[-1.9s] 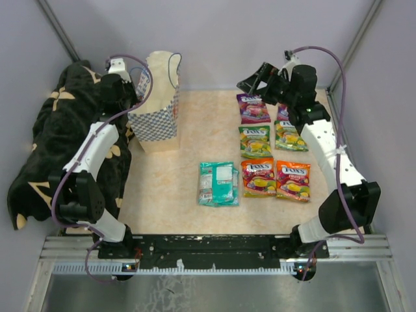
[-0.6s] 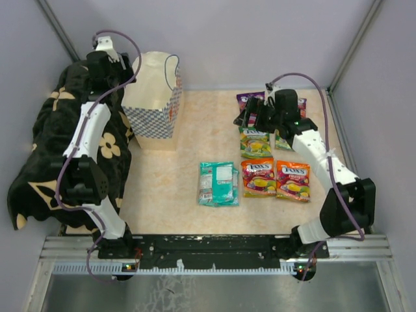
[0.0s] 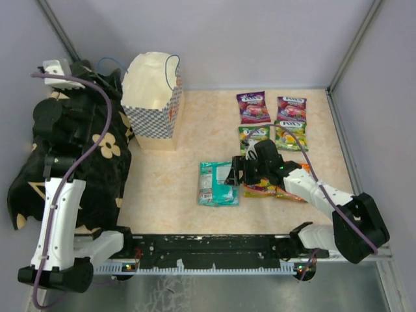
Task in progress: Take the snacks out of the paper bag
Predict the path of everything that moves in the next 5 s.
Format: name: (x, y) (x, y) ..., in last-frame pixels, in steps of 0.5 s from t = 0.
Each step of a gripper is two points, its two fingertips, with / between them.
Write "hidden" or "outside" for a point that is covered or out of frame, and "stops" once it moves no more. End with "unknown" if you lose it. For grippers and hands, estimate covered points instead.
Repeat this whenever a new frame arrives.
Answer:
teal candy packet: (216, 183) (216, 183) (213, 183) (216, 162) (223, 149) (220, 143) (216, 145) (215, 146) (214, 142) (213, 139) (212, 126)
robot's left gripper: (93, 72)/(120, 69) (166, 129)/(187, 133) (196, 131)/(211, 141) (206, 132)/(209, 153) (172, 111)/(189, 115) (170, 114)/(187, 114) (165, 114)/(183, 114) (196, 132)/(213, 138) (198, 144)/(212, 146) (205, 136)/(212, 136) (203, 117)/(208, 116)
robot's right gripper: (225, 182)/(238, 181) (220, 178)/(233, 178) (222, 180)/(225, 180) (220, 162)/(220, 162) (224, 133)/(224, 133) (217, 132)/(217, 132) (188, 148)/(204, 144) (209, 136)/(220, 136) (219, 144)/(226, 143) (217, 144)/(222, 144) (215, 125)/(220, 126)

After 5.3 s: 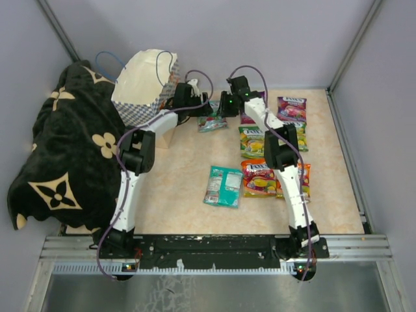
teal candy packet: (223, 187) (223, 187) (223, 187) (223, 187) (223, 187) (223, 187) (223, 187) (222, 184) (220, 178) (218, 171) (216, 164)
robot's left gripper: (201, 112)/(214, 112) (199, 111)/(216, 114) (201, 118)/(218, 120) (202, 113)/(219, 116) (195, 111)/(213, 114) (186, 171)/(203, 174) (199, 180)/(213, 183) (206, 188)/(216, 190) (207, 186)/(215, 187) (200, 170)/(218, 172) (183, 151)/(203, 150)
robot's right gripper: (217, 116)/(221, 117) (230, 111)/(241, 114) (248, 117)/(263, 121) (248, 135)/(264, 140) (249, 150)/(268, 152) (238, 163)/(253, 163) (230, 187)/(239, 186) (234, 193)/(242, 192) (232, 192)/(235, 192) (229, 174)/(230, 174) (230, 154)/(230, 154)

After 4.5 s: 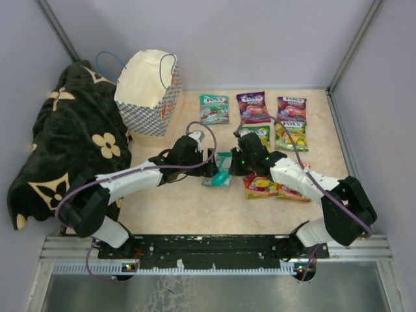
teal candy packet: (218, 169) (215, 164) (212, 159) (213, 157) (215, 159) (215, 159) (214, 159) (213, 159) (219, 156) (231, 150) (236, 149)
robot's left gripper: (199, 169)/(218, 171) (181, 151)/(202, 150) (160, 144)/(183, 144) (155, 143)/(178, 145) (164, 151)/(185, 155) (166, 153)/(187, 157) (166, 154)/(186, 158) (166, 155)/(186, 158) (166, 154)/(186, 158) (165, 154)/(185, 158) (162, 152)/(183, 155)
robot's right gripper: (229, 172)/(229, 172) (229, 155)/(230, 155) (217, 150)/(217, 150) (223, 142)/(224, 142) (226, 153)/(233, 151) (223, 141)/(227, 141) (224, 150)/(230, 150) (226, 154)/(230, 154) (224, 157)/(224, 157) (231, 148)/(231, 148) (242, 135)/(242, 135)

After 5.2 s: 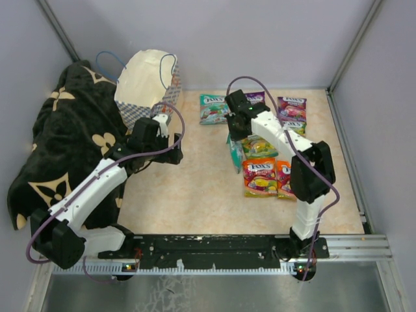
teal candy packet: (235, 151) (229, 154) (224, 156) (223, 156) (222, 155) (218, 153) (213, 149) stops
robot's left gripper: (161, 152)/(182, 156) (159, 153)/(180, 157) (181, 161)/(197, 164) (210, 153)/(219, 154) (209, 157)/(218, 158) (203, 156)/(214, 158) (199, 151)/(209, 152) (198, 148)/(209, 150) (193, 140)/(210, 144) (202, 140)/(220, 145) (206, 137)/(224, 141)
robot's right gripper: (235, 140)/(235, 140) (211, 143)/(219, 142) (221, 139)/(233, 139) (229, 154)/(237, 153) (227, 157)/(233, 157) (223, 155)/(228, 155) (219, 150)/(224, 150) (217, 149)/(224, 149) (231, 132)/(250, 132) (250, 144)/(268, 144) (251, 138)/(267, 143)

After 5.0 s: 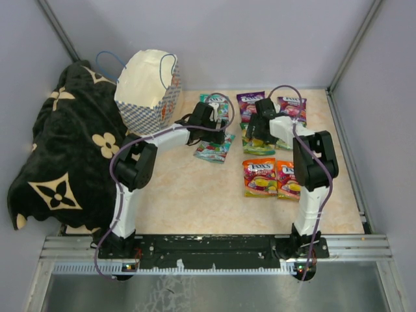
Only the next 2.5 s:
robot's left gripper: (206, 136)/(224, 141) (203, 135)/(222, 135) (200, 136)/(219, 134) (191, 119)/(212, 120) (177, 133)/(198, 135) (171, 133)/(191, 134)
robot's right gripper: (251, 138)/(267, 143) (250, 137)/(267, 143) (253, 135)/(274, 141) (254, 167)/(277, 169) (275, 165)/(296, 175) (272, 162)/(293, 171)

